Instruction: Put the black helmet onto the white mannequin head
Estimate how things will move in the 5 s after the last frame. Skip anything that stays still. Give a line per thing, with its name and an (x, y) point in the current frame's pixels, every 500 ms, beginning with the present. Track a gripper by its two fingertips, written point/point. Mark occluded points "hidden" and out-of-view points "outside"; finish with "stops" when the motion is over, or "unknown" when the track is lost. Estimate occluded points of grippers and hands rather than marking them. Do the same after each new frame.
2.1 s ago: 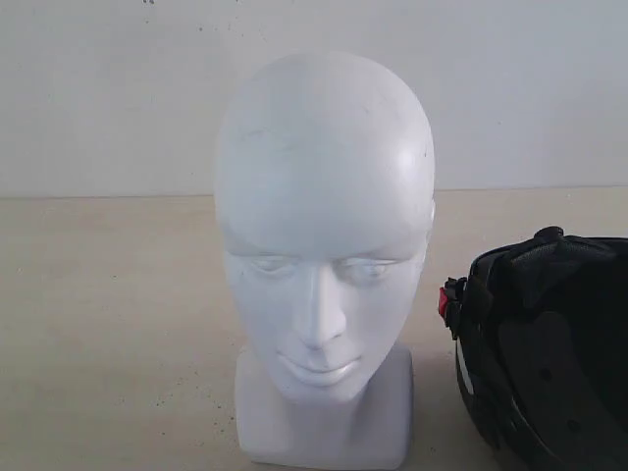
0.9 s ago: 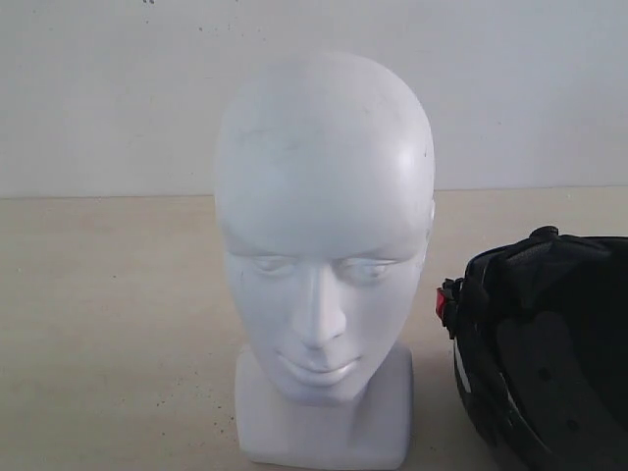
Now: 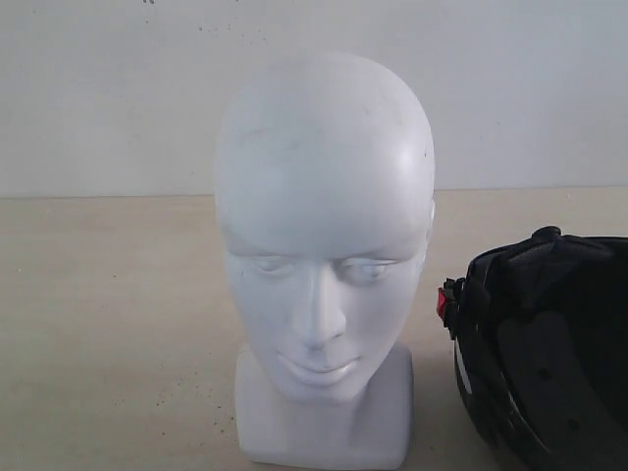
black helmet with tinted visor: (557, 348) (557, 348) (557, 348) (557, 348) (557, 348) (557, 348) (557, 348) (567, 347) (586, 344) (596, 298) (600, 223)
right gripper: outside outside outside outside (471, 358)/(522, 334) (471, 363)/(517, 341) (474, 363)/(504, 349) (489, 359)/(508, 351) (515, 351)/(531, 345) outside outside

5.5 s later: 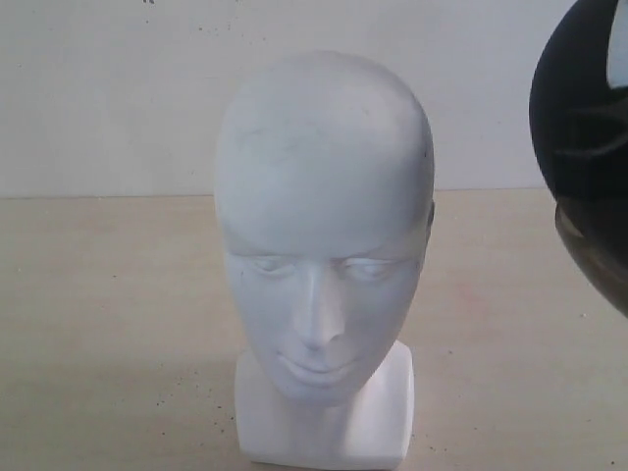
black helmet with tinted visor: (603, 147) (599, 91) (601, 44) hidden hidden hidden (301, 6) (266, 11) (280, 14) (244, 3) (192, 12)

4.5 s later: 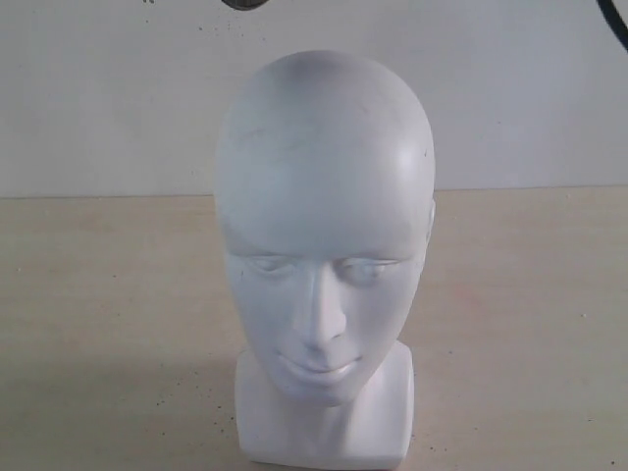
black helmet with tinted visor: (244, 3) (192, 12) (67, 22) (93, 39) (157, 49) (178, 60) (184, 57) (182, 49) (186, 53) (202, 68) (218, 79)
right gripper: outside outside outside outside (280, 41)/(275, 29) (315, 33)/(310, 21) (337, 21)/(332, 11) (349, 10)/(344, 2) (353, 15)/(348, 5) (372, 17)/(369, 6) (391, 19)/(390, 7)

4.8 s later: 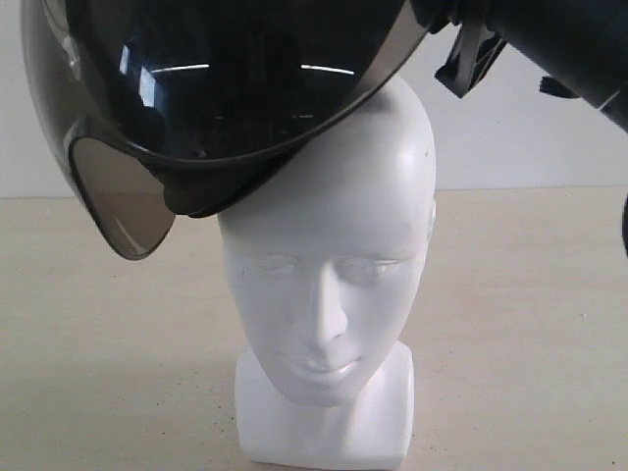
black helmet with tinted visor: (211, 77) (229, 83) (249, 91) (272, 100) (288, 105) (294, 109) (298, 112) (297, 138) (294, 157) stops
right gripper: (383, 18)/(381, 6) (404, 22)/(403, 10) (429, 31)/(430, 19) (455, 47)/(457, 35) (472, 65)/(474, 52) (478, 79)/(481, 67) (482, 87)/(485, 75) (483, 60)/(474, 42) (500, 24)/(492, 10) outside outside

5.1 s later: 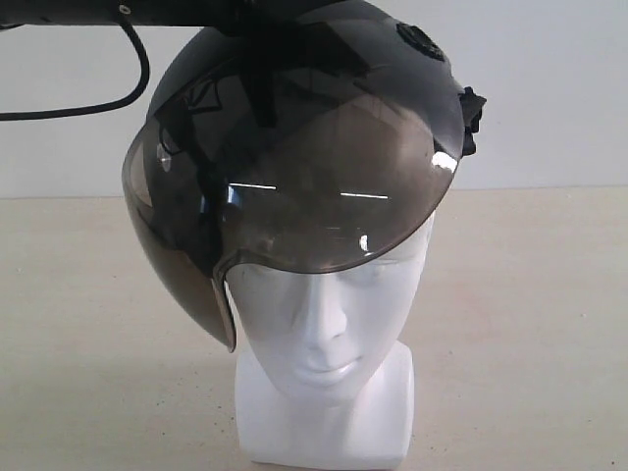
right gripper: outside outside (478, 139)/(528, 79) (455, 155)/(496, 89) (483, 143)/(493, 78) (510, 131)/(490, 67) (521, 125)/(482, 63) (506, 129)/(467, 71) (491, 132)/(451, 79) (479, 129)/(459, 90) (477, 124)/(468, 100)

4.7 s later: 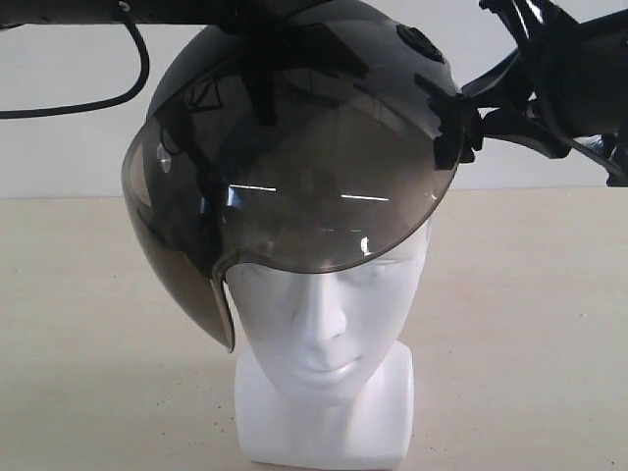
black helmet with tinted visor: (294, 157) (294, 156) (298, 154) (306, 152) (309, 154) (320, 162) stops
left gripper: outside outside outside (432, 1)/(417, 1) (440, 11)/(428, 9) (432, 78)/(432, 59) stops
right gripper: (475, 128)/(461, 93) (478, 122)/(472, 103) (483, 140)/(481, 127) (492, 178)/(490, 163) (494, 198)/(491, 182) (504, 208)/(500, 191) (494, 206)/(484, 178) (518, 204)/(510, 175) (557, 200)/(515, 171) (593, 203)/(510, 172) (568, 254)/(491, 201)

